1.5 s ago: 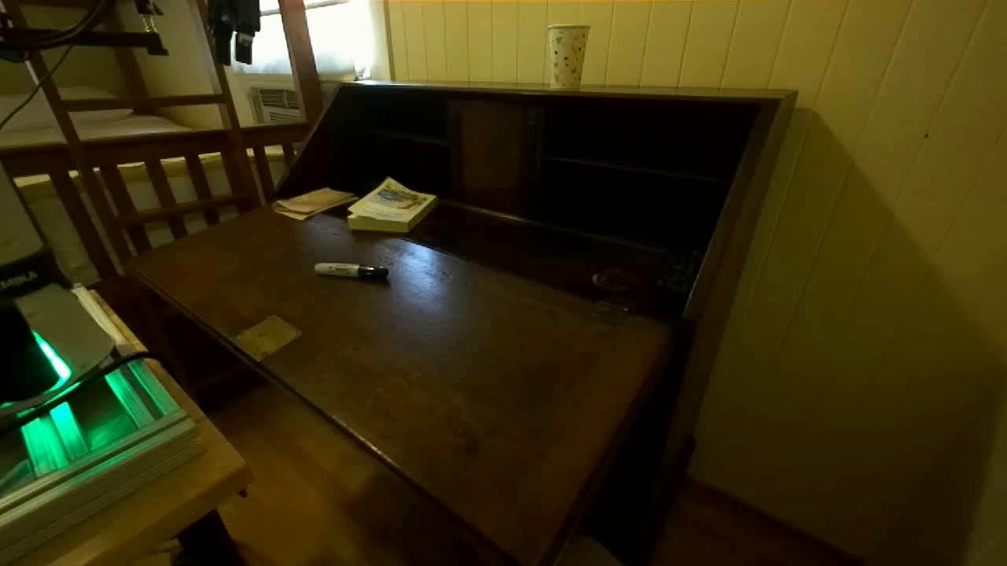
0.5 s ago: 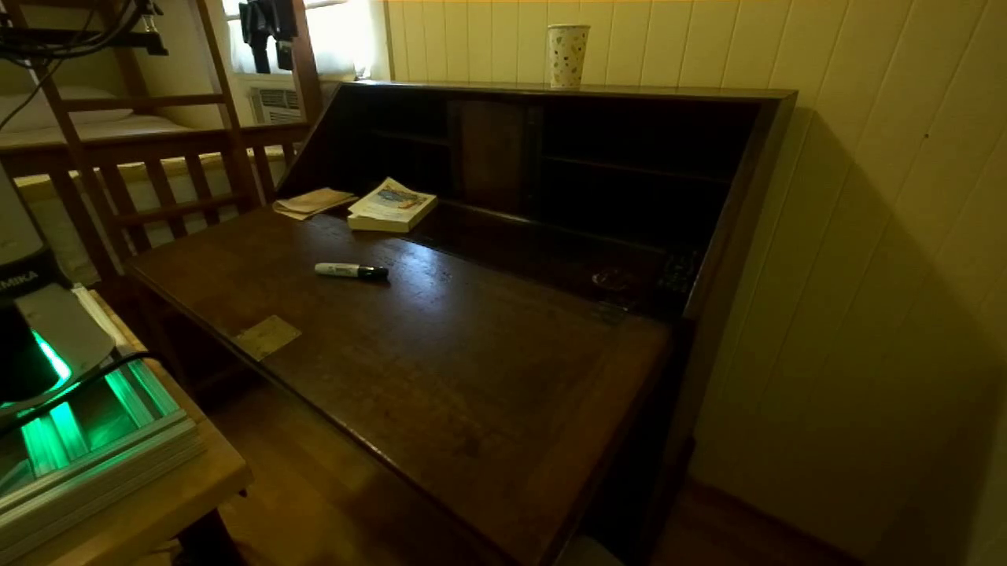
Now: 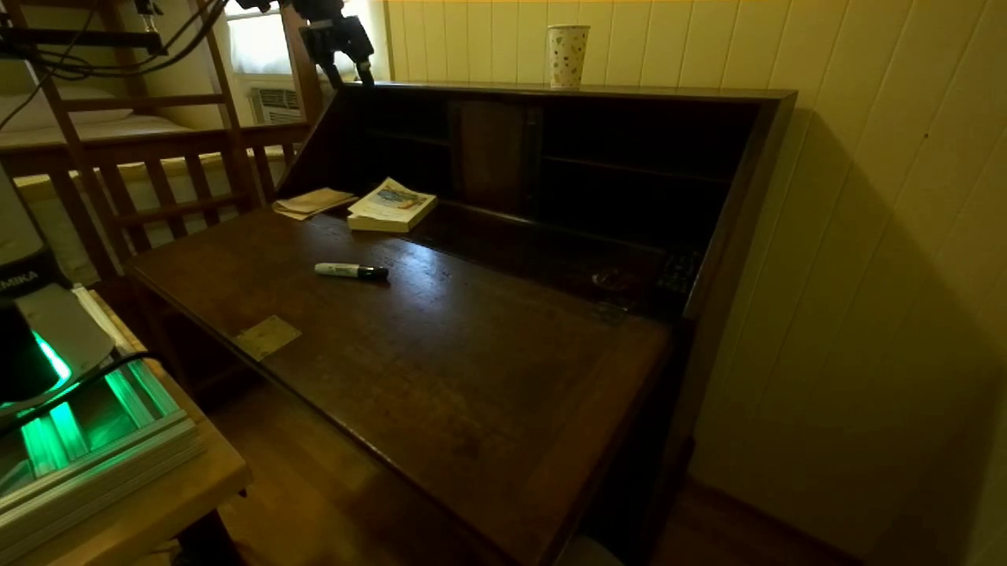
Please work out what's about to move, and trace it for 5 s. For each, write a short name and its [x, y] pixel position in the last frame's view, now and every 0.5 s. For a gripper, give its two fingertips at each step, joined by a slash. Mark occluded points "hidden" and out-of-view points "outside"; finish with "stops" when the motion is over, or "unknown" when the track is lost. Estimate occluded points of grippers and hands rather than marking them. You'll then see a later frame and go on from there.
gripper: [370, 85]/[342, 87] [381, 91]/[352, 93] [403, 71]/[378, 91] [418, 82]/[397, 99] [441, 85]/[420, 98] [448, 90]/[427, 101] [443, 95]/[421, 105] [451, 103]/[430, 112] [459, 115]/[438, 123] [468, 117]/[448, 124] [475, 115]/[455, 121]

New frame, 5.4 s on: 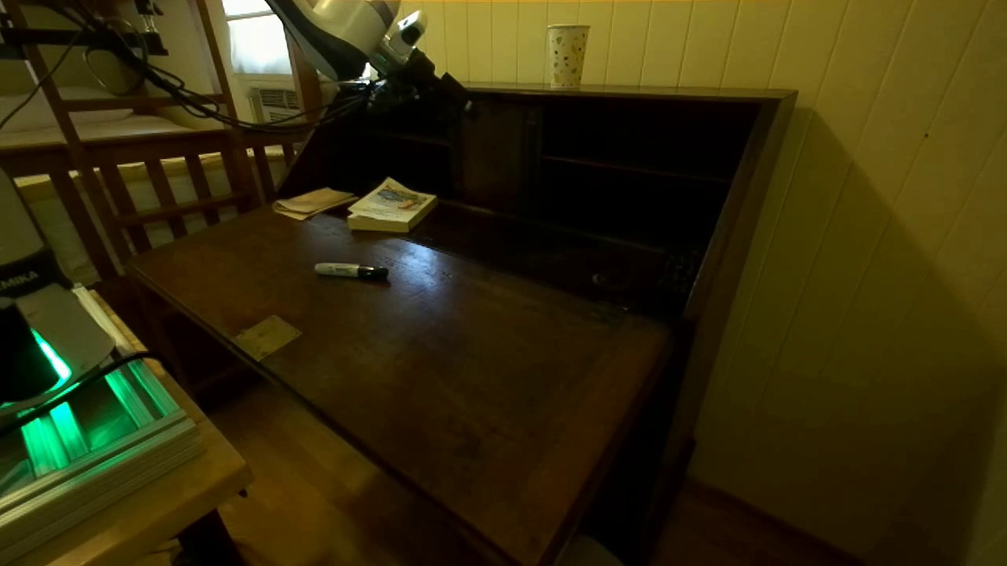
gripper: [476, 117]/[456, 123] [474, 119]/[457, 124] [474, 121]/[460, 127] [471, 123]/[458, 129] [464, 123]/[451, 130] [458, 125]/[446, 133] [457, 129]/[446, 139] [459, 125]/[449, 138] [460, 112]/[450, 127] [449, 96]/[438, 106] [457, 93]/[444, 105]

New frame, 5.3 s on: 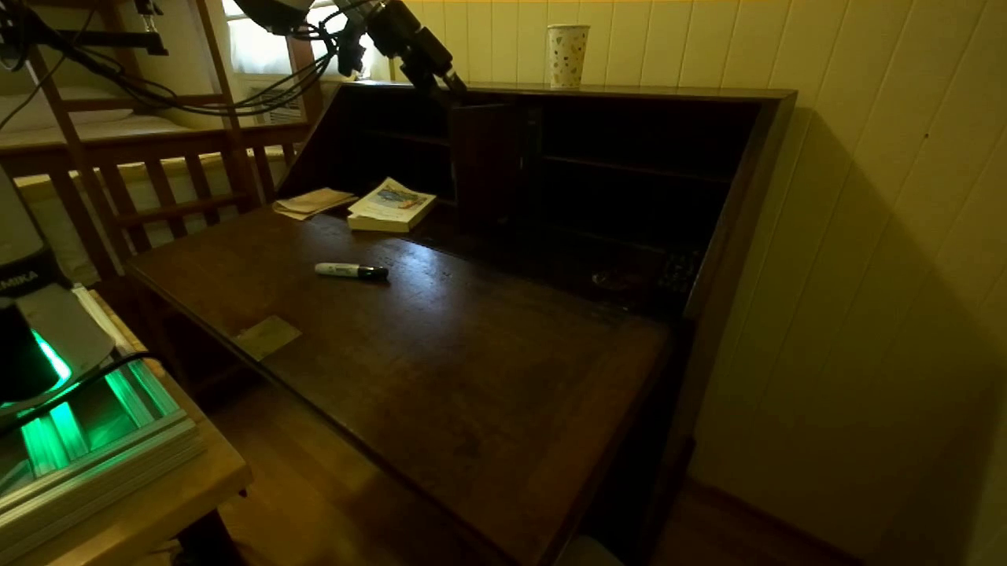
gripper: [463, 92]/[450, 105] [467, 92]/[456, 107] [468, 90]/[460, 109] [467, 72]/[460, 91] [454, 43]/[444, 60] [461, 76]/[447, 86] [467, 107]/[454, 114] [478, 114]/[467, 124] [487, 116]/[478, 128] [484, 100]/[475, 113] [466, 75]/[454, 88]

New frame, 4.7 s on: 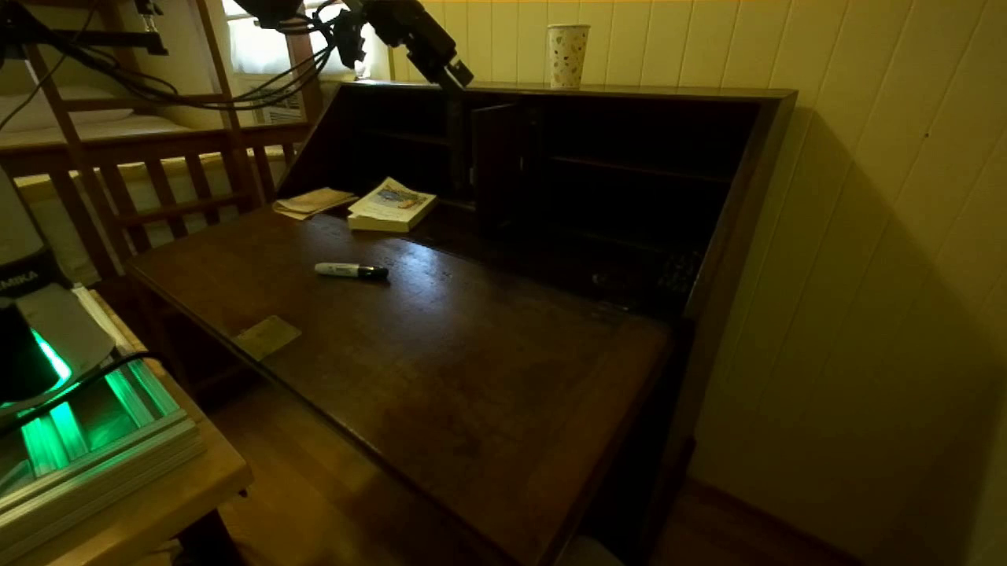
gripper: [471, 82]/[460, 95] [468, 75]/[456, 90] [482, 85]/[466, 99] [493, 104]/[476, 117] [501, 115]/[486, 130] [510, 112]/[498, 132] [511, 98]/[500, 119] [491, 51]/[480, 77] [470, 41]/[459, 64] [462, 67]/[449, 77] [466, 99]/[451, 99]

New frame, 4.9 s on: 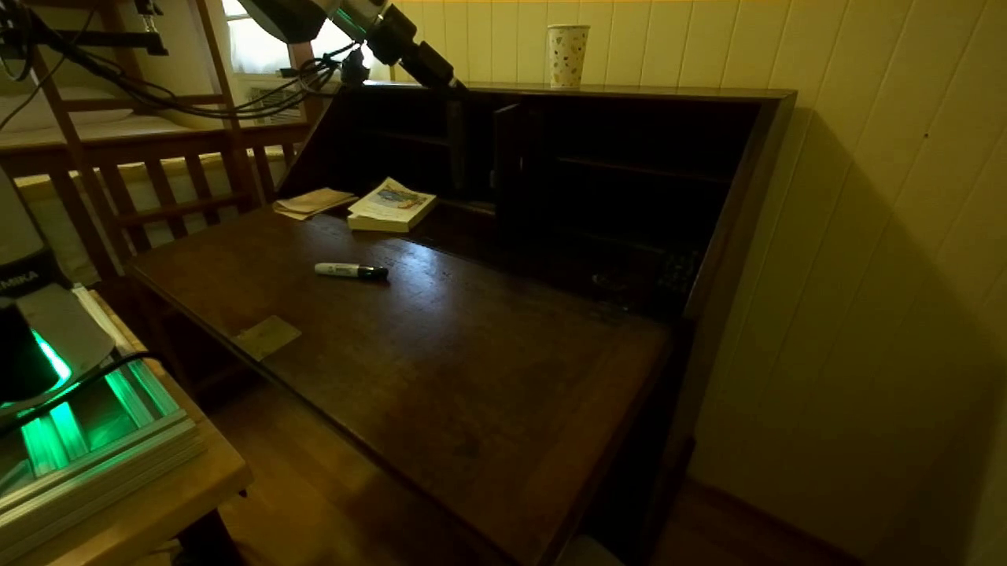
gripper: [465, 96]/[450, 96] [465, 100]/[451, 100] [466, 108]/[452, 107] [478, 135]/[463, 131] [487, 151]/[471, 142] [497, 158]/[480, 148] [503, 167]/[484, 156] [504, 173]/[486, 161] [504, 177]/[485, 164] [507, 190]/[488, 176] [508, 193]/[490, 177]

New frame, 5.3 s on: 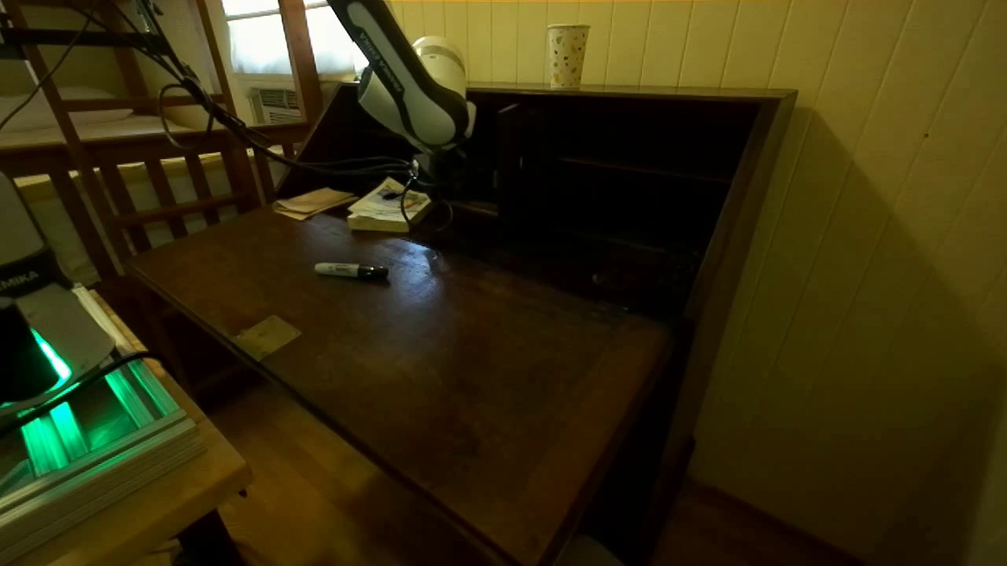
small white item with dark top: [496, 176] [496, 176] [499, 178] [499, 178] [499, 178] [498, 181] [498, 184] [497, 187] [486, 187] [476, 180] [463, 170]
gripper: [509, 190]/[492, 174] [510, 189]/[493, 173] [514, 192]/[497, 176] [515, 194]/[498, 177] [516, 196]/[498, 179] [518, 194]/[507, 182] [518, 191]/[512, 185] [514, 191]/[509, 185] [503, 191]/[498, 186] [493, 186]/[489, 182] [481, 178]/[476, 175]

